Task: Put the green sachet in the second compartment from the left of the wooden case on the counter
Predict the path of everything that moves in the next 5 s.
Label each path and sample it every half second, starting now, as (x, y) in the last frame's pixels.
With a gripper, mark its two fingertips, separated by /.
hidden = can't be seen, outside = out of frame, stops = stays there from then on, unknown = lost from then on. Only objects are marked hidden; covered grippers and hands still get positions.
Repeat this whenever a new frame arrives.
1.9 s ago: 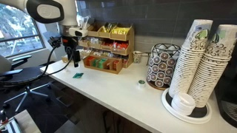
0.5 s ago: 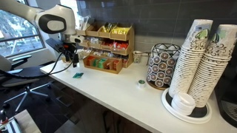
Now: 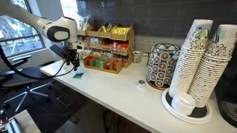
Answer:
gripper: (76, 71)/(69, 66) (76, 72)/(69, 66) (79, 76)/(72, 70) (82, 78)/(75, 72) (82, 78)/(77, 73) (81, 77)/(78, 75) (80, 77)/(79, 76) (81, 78)/(77, 73) (78, 80)/(73, 73) (74, 79)/(72, 77) (75, 78)/(74, 77)

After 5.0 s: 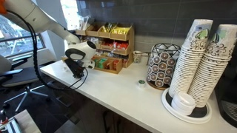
green sachet: (77, 74) (78, 74) (78, 74) (79, 74) (79, 74) (79, 74) (78, 73) hidden hidden hidden (80, 59)
gripper: (75, 78)/(74, 77) (77, 77)/(77, 77) (79, 74)/(78, 73) (80, 74)/(77, 71) (82, 77)/(76, 71) (81, 76)/(77, 71) (80, 75)/(78, 73) (80, 73)/(80, 73) (81, 69)/(81, 69) (80, 63)/(80, 63) (81, 59)/(81, 59)

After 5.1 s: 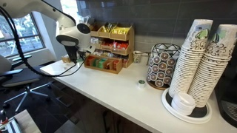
green sachet: (80, 59) (81, 58) hidden (91, 60) (93, 61) stops
gripper: (81, 59)/(81, 59) (82, 54)/(82, 54) (86, 53)/(86, 53) (89, 54)/(89, 53) (92, 54)/(92, 54) (94, 55)/(94, 55) (93, 55)/(93, 55) (94, 56)/(94, 56) (96, 57)/(96, 57) (95, 56)/(95, 56) (93, 56)/(93, 56)

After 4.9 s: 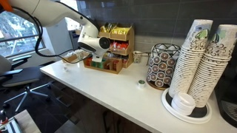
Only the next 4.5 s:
gripper: (93, 56)/(93, 56) (93, 57)/(93, 57) (94, 59)/(94, 59) (94, 59)/(94, 59) (95, 59)/(95, 59) (95, 61)/(98, 59) (93, 62)/(101, 58) (91, 65)/(99, 58) (88, 67)/(92, 59) (84, 63)/(85, 54)

